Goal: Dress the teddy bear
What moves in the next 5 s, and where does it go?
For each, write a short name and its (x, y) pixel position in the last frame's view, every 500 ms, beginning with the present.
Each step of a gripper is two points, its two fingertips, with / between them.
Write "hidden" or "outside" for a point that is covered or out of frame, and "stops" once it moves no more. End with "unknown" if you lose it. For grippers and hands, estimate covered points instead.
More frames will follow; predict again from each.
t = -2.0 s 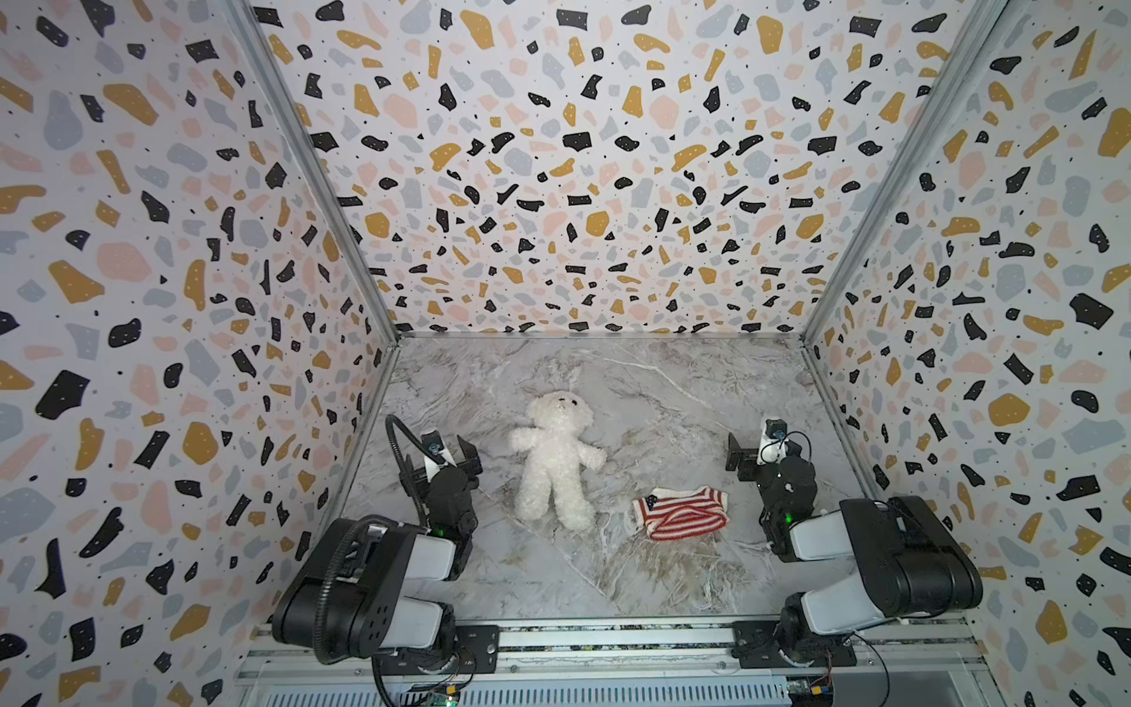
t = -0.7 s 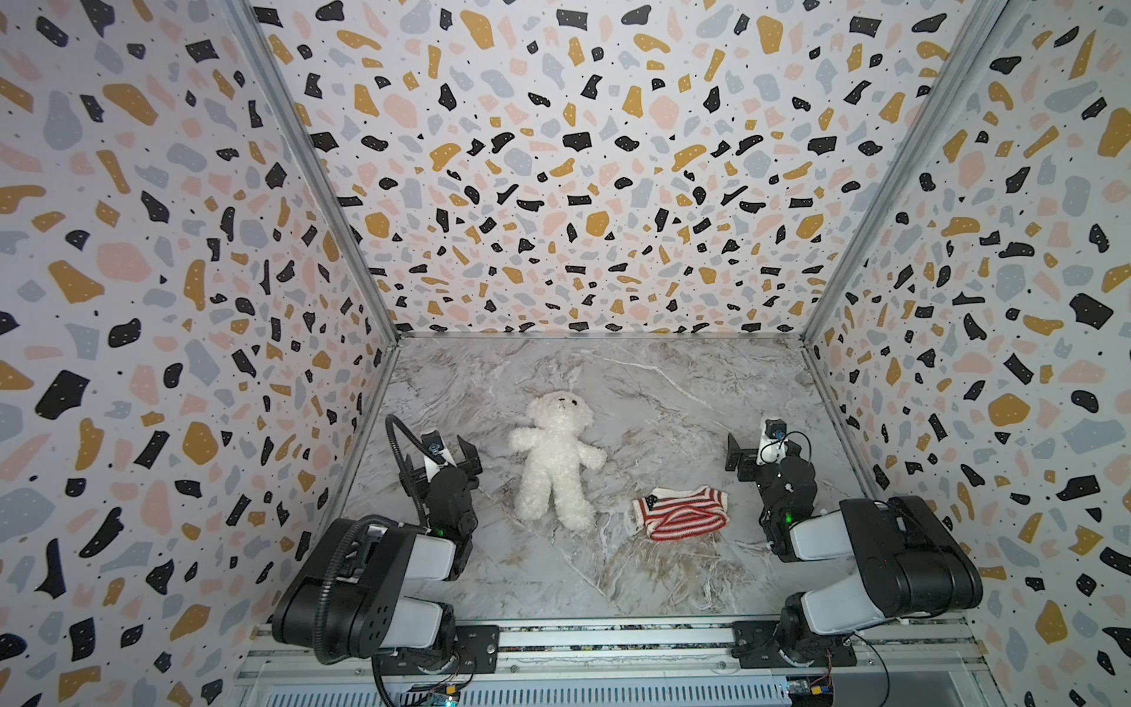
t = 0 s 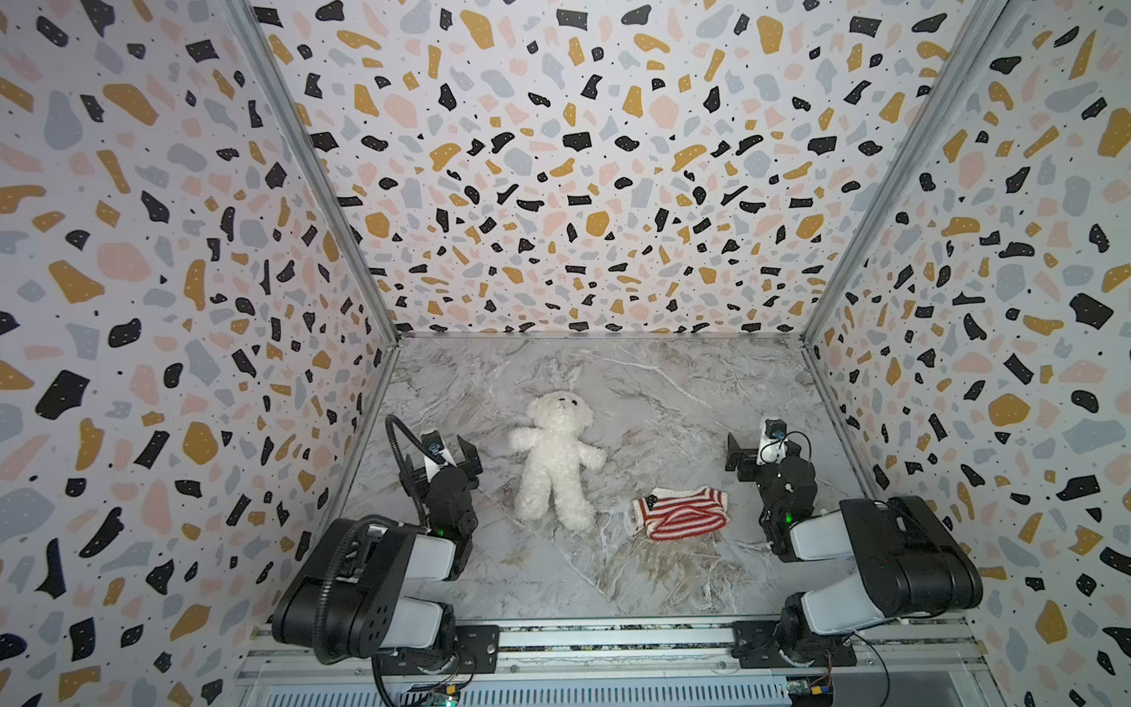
white teddy bear: (557, 460) (557, 460) (557, 460) (557, 460) (557, 460) (557, 460) (557, 460) (557, 460) (556, 464) (552, 479) (550, 486)
robot's left gripper: (410, 456)/(456, 440) (410, 456)/(456, 440) (410, 456)/(456, 440) (409, 455)/(456, 440) (408, 430)/(457, 412) (463, 420)/(503, 405) (506, 441)/(547, 429) (524, 456)/(566, 454) (540, 459)/(570, 460) (536, 477)/(553, 479) (531, 489)/(542, 491)
robot's right gripper: (735, 433)/(778, 431) (735, 433)/(778, 431) (734, 431)/(777, 430) (731, 431)/(774, 428) (723, 418)/(767, 415) (685, 425)/(728, 421) (648, 488)/(685, 476) (649, 507)/(686, 495) (653, 508)/(690, 496) (649, 507)/(686, 494) (640, 506)/(664, 496)

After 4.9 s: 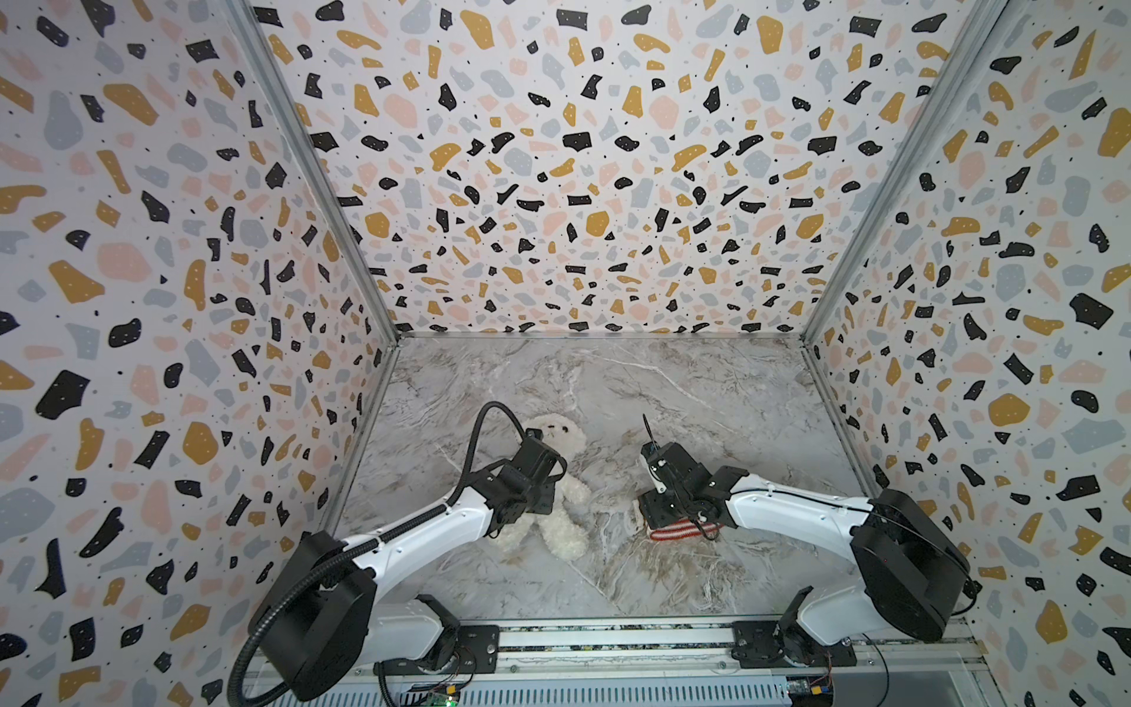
red and white striped sweater: (680, 514) (679, 513) (680, 484) stops
robot's left gripper: (532, 488)/(543, 489) (534, 488)/(545, 489) (537, 490)/(547, 491) (552, 497)/(562, 500) (538, 486)/(577, 496) (558, 463)/(596, 470) (563, 470)/(590, 475) (569, 473)/(574, 474) (557, 471)/(562, 472) stops
robot's right gripper: (641, 507)/(668, 496) (641, 507)/(656, 501) (645, 470)/(659, 468) (647, 444)/(667, 444) (653, 447)/(678, 445) (658, 457)/(685, 454) (661, 465)/(688, 461) (655, 482)/(679, 474) (639, 487)/(658, 479) (627, 463)/(639, 458) (626, 456)/(640, 451)

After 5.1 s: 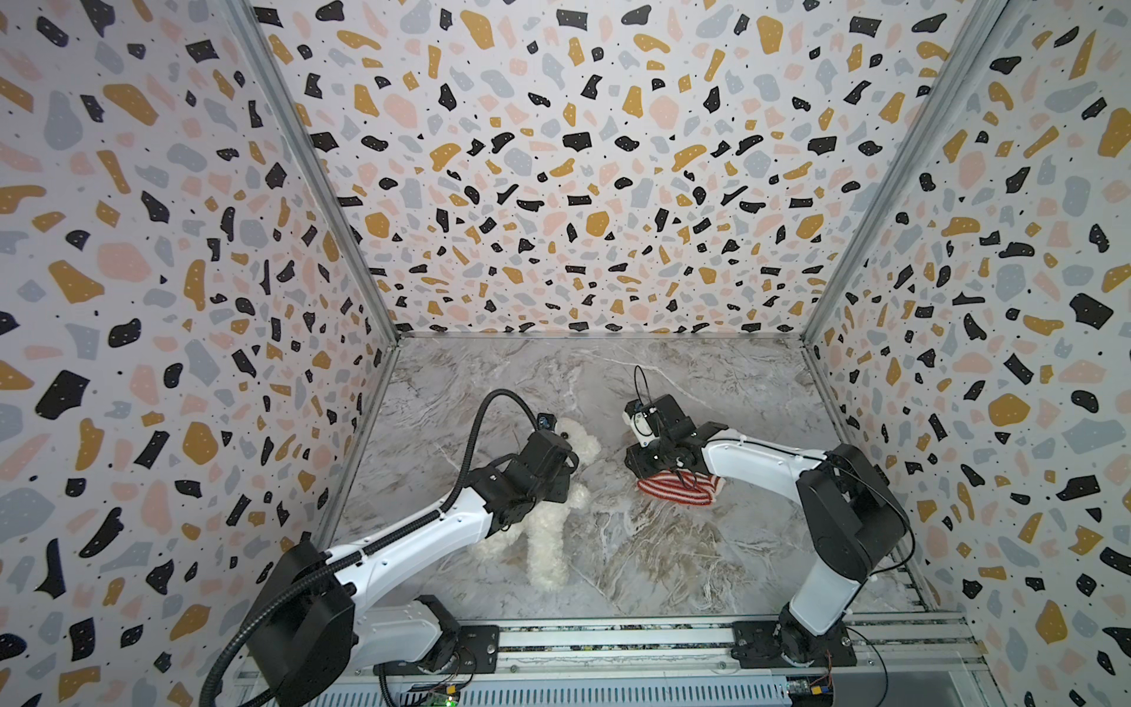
white teddy bear: (548, 497) (550, 497) (550, 500) (554, 506) (556, 510) (559, 514) (561, 517) (565, 525) stops
red and white striped sweater: (679, 479) (677, 477) (668, 467) (667, 465) (664, 466) (662, 469) (660, 471) (657, 470) stops
robot's left gripper: (552, 470)/(557, 470) (555, 468)/(560, 468) (556, 471)/(561, 472) (564, 482)/(568, 483) (567, 484)/(571, 485) (567, 485)/(571, 486) (573, 489)/(578, 491) (578, 499)/(582, 501) (564, 496)/(590, 508) (572, 478)/(608, 491) (571, 491)/(606, 501)
robot's right gripper: (628, 459)/(642, 454) (632, 468)/(646, 463) (622, 448)/(637, 444) (638, 440)/(659, 434) (657, 468)/(680, 462) (656, 485)/(675, 480) (654, 481)/(671, 477) (652, 476)/(665, 473) (657, 471)/(658, 471) stops

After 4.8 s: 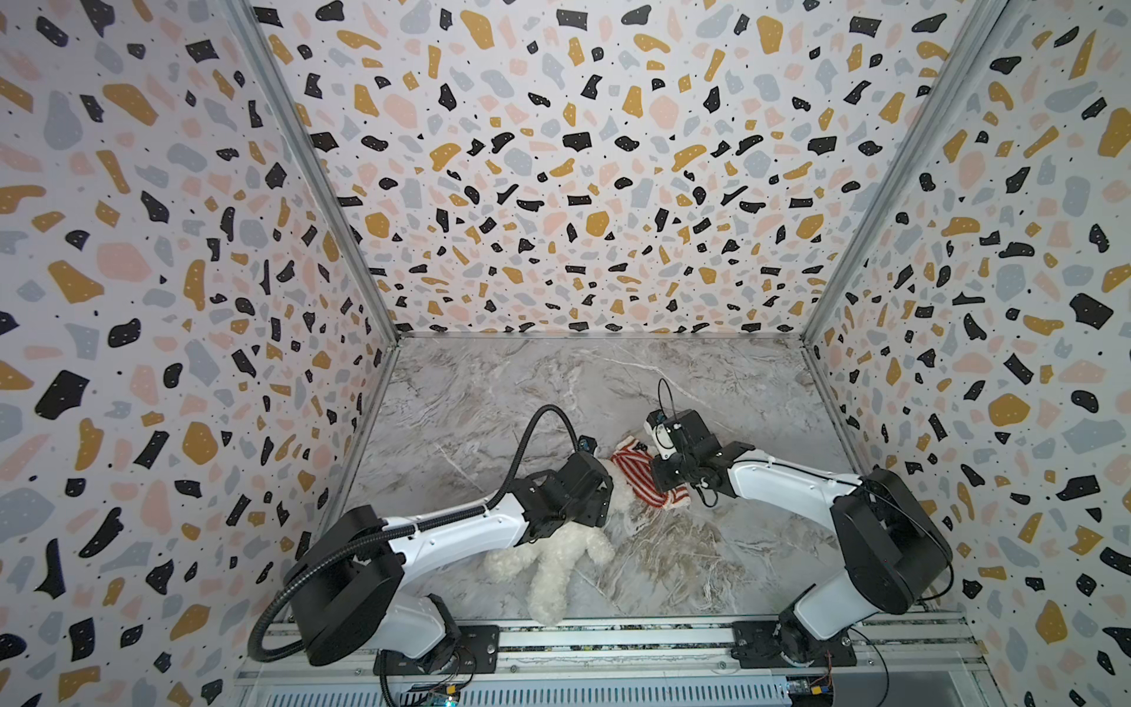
white teddy bear: (564, 530) (566, 532) (572, 538) (578, 543) (590, 542) (590, 538) (589, 536) (582, 526) (572, 513) (569, 505) (569, 501)
red and white striped sweater: (650, 472) (650, 474) (650, 473) (649, 472) (643, 469) (635, 456) (625, 454) (610, 451) (600, 442) (594, 432) (598, 425)
robot's left gripper: (571, 488)/(606, 500) (580, 493)/(597, 498) (575, 494)/(580, 496) (594, 502)/(598, 505) (617, 512)/(621, 516) (618, 509)/(621, 513) (616, 505)/(619, 509) (612, 496)/(616, 500) (585, 473)/(590, 476) (580, 462)/(584, 464) (589, 454)/(594, 457)
robot's right gripper: (653, 467)/(653, 467) (655, 465)/(656, 465) (656, 459)/(656, 459) (655, 456)/(655, 455) (647, 451)/(647, 451) (637, 457)/(637, 457) (630, 463)/(630, 463) (622, 462)/(622, 462) (617, 473)/(618, 472) (602, 474)/(602, 474) (598, 470)/(602, 461)

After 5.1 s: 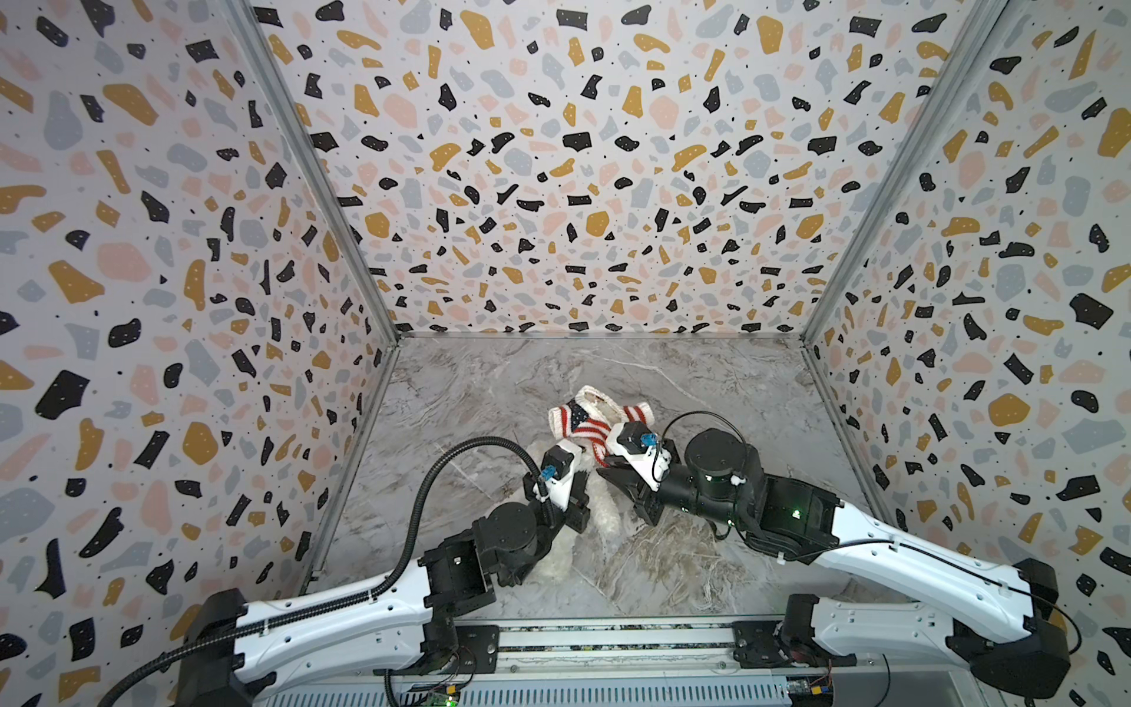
white teddy bear: (569, 500) (565, 493) (564, 490) (555, 486) (554, 487) (552, 489) (549, 490) (548, 491) (548, 491) (545, 493) (561, 482)
red and white striped sweater: (599, 424) (597, 419) (594, 412) (588, 421) (588, 425) (588, 430) (586, 435) (585, 440) (585, 444) (586, 454) (605, 450)
robot's left gripper: (590, 454)/(595, 457) (586, 451)/(591, 454) (582, 448)/(588, 451) (576, 451)/(581, 454) (577, 453)/(582, 456) (577, 457)/(581, 460) (575, 459)/(580, 462) (577, 462)/(582, 465) (579, 466)/(583, 469) stops
robot's right gripper: (598, 470)/(603, 461) (598, 474)/(606, 460) (597, 481)/(609, 459) (605, 385)/(623, 366) (591, 382)/(601, 372) (592, 422)/(599, 414) (584, 445)/(593, 432) (589, 446)/(604, 427) (584, 452)/(600, 431) (585, 461)/(591, 451) (589, 461)/(591, 458)

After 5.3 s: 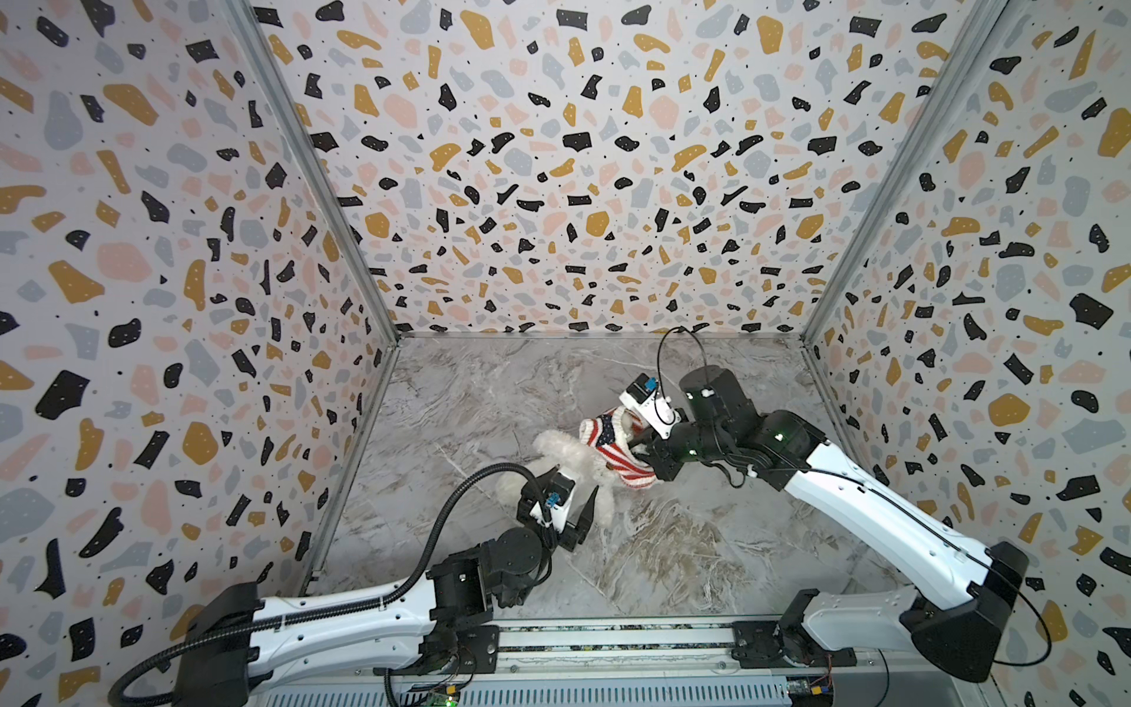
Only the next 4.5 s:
white teddy bear: (574, 474) (585, 470) (594, 469) (598, 470) stops
red and white striped sweater: (619, 445) (627, 449) (630, 451) (635, 452) (636, 455) (634, 457) (633, 458) (633, 458) (628, 459) (619, 469)
robot's left gripper: (561, 467)/(595, 486) (557, 448)/(573, 450) (589, 441)/(598, 442) (611, 439)/(620, 442) (597, 444)/(608, 446) (588, 445)/(596, 445) (599, 450)/(607, 449) (605, 448)/(612, 448) (594, 446)/(594, 446) (578, 450)/(578, 450)
robot's right gripper: (620, 451)/(622, 450) (632, 454)/(633, 452) (629, 459)/(631, 456) (631, 461)/(632, 458) (633, 463)/(634, 461) stops

